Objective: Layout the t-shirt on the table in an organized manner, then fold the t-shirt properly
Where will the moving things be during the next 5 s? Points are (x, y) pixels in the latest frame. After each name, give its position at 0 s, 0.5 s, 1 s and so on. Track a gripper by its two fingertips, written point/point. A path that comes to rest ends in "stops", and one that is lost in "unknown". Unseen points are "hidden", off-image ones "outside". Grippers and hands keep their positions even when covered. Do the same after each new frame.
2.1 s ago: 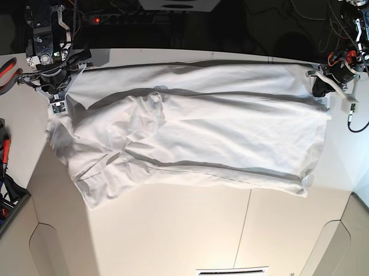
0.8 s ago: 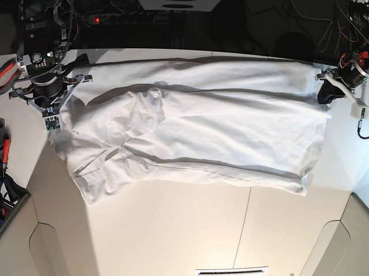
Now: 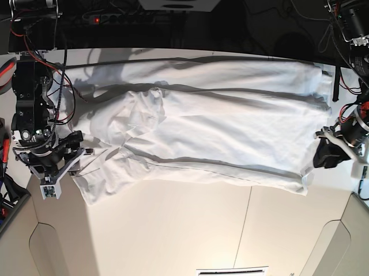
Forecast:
white t-shirt: (187, 125) (187, 125) (187, 125) (187, 125) (184, 128) (181, 135) stops
robot's left gripper: (326, 163)/(314, 161) (216, 177)/(205, 165) (242, 191)/(230, 182) (255, 192)/(243, 184) (255, 191)/(243, 183) (255, 189)/(243, 181) (264, 181)/(252, 173) (274, 176)/(262, 169) (274, 171)/(262, 163) (274, 169)/(262, 161) (274, 165)/(262, 158)
robot's right gripper: (67, 174)/(52, 174) (75, 135)/(60, 136) (85, 171)/(70, 171) (120, 163)/(107, 160) (126, 190)/(124, 189) (126, 251)/(111, 248) (100, 227)/(100, 227) (93, 186)/(93, 186) (94, 229)/(94, 229) (101, 212)/(101, 212) (103, 201)/(103, 201)

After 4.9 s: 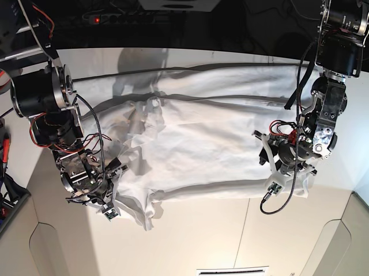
white t-shirt: (182, 136) (182, 136) (182, 136) (182, 136) (182, 136) (182, 136) (182, 136) (182, 129) (182, 124) (183, 122) (184, 121)
robot's left gripper: (274, 167)/(262, 159) (272, 164)/(260, 157) (272, 164)/(260, 156) (273, 161)/(261, 153) (269, 156)/(268, 156) (169, 125)/(169, 125) (167, 120)/(167, 120) (171, 94)/(170, 94) (170, 91)/(170, 91) (178, 84)/(178, 84) (179, 88)/(179, 88)
robot's right gripper: (105, 198)/(105, 198) outside (101, 195)/(101, 195) (91, 256)/(91, 256) (111, 238)/(111, 238) (123, 210)/(123, 210) (124, 206)/(123, 206) (122, 197)/(122, 197) (116, 187)/(116, 187) (77, 233)/(77, 233) (56, 215)/(56, 215)

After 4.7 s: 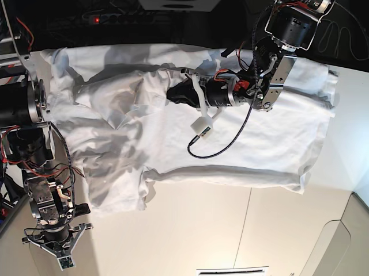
white t-shirt: (184, 121) (184, 121) (184, 121) (184, 121) (184, 121) (185, 121) (185, 122) (185, 122) (185, 122) (185, 122) (185, 131)
robot's left gripper: (178, 84)/(178, 84) (179, 89)/(179, 88) (180, 91)/(179, 91) (180, 91)/(179, 91) (180, 91)/(179, 91) (224, 168)/(224, 168) (334, 176)/(319, 175) (313, 186)/(297, 180) (318, 172)/(304, 171) (293, 165)/(293, 165) (303, 183)/(303, 183)
robot's right gripper: (62, 256)/(62, 256) (55, 184)/(39, 185) (78, 161)/(62, 160) (87, 176)/(74, 172) (93, 166)/(79, 163) (91, 169)/(90, 169) (90, 170)/(89, 169) (90, 170)/(89, 169) (90, 168)/(89, 168) (90, 168)/(89, 168) (75, 193)/(74, 193)

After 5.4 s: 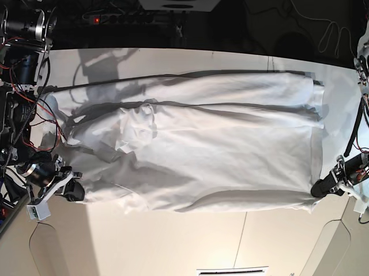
white t-shirt: (184, 144) (185, 128) (175, 112) (171, 109) (171, 109) (171, 109) (171, 109) (172, 108) stops
robot's left gripper: (317, 188)/(317, 188) (328, 146)/(327, 147) (321, 113)/(321, 113) (321, 113)/(319, 114) (345, 128)/(343, 132) (345, 129)/(343, 133) (345, 129)/(343, 133) (345, 129)/(343, 133) (346, 130)/(344, 134) (335, 128)/(333, 132) (301, 169)/(301, 169)
robot's right gripper: (78, 201)/(77, 201) (57, 170)/(56, 170) (50, 139)/(49, 139) (54, 123)/(45, 122) (26, 159)/(15, 158) (65, 171)/(52, 166) (73, 162)/(72, 161) (83, 157)/(82, 157) (111, 120)/(111, 121) (146, 98)/(136, 102) (103, 126)/(102, 126)

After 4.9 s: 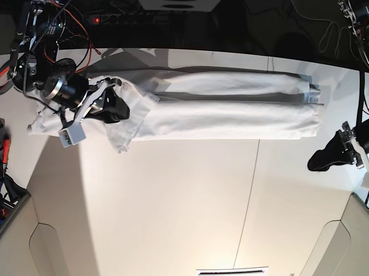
robot's left gripper: (316, 161)/(314, 161) (185, 153)/(185, 153) (95, 127)/(95, 127) (101, 140)/(100, 139) (144, 144)/(143, 144) (198, 179)/(198, 178) (339, 178)/(339, 178) (346, 122)/(331, 127) (334, 108)/(319, 115) (306, 106)/(292, 112) (288, 115)/(287, 116)
robot's right gripper: (123, 118)/(116, 120) (61, 125)/(61, 125) (70, 106)/(70, 106) stops

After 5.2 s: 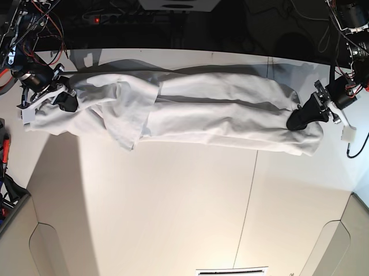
white t-shirt: (175, 110) (159, 111) (137, 109) (134, 109) (133, 106) (134, 102) (134, 102) (135, 107) (137, 115) stops
robot's left gripper: (293, 120)/(293, 120) (246, 131)/(245, 130) (180, 115)/(178, 113) (177, 116)/(166, 107) (156, 114)/(148, 106) (180, 129)/(171, 118) (140, 95)/(140, 95) (120, 105)/(120, 105) (136, 130)/(136, 130) (136, 128)/(136, 128) (135, 126)/(135, 126)
robot's right gripper: (72, 111)/(72, 111) (73, 113)/(73, 113) (73, 113)/(73, 113) (73, 113)/(73, 113) (73, 113)/(73, 113) (73, 113)/(73, 113) (73, 113)/(73, 113) (73, 113)/(73, 113) (73, 113)/(73, 113) (29, 133)/(14, 128) (33, 139)/(21, 129)

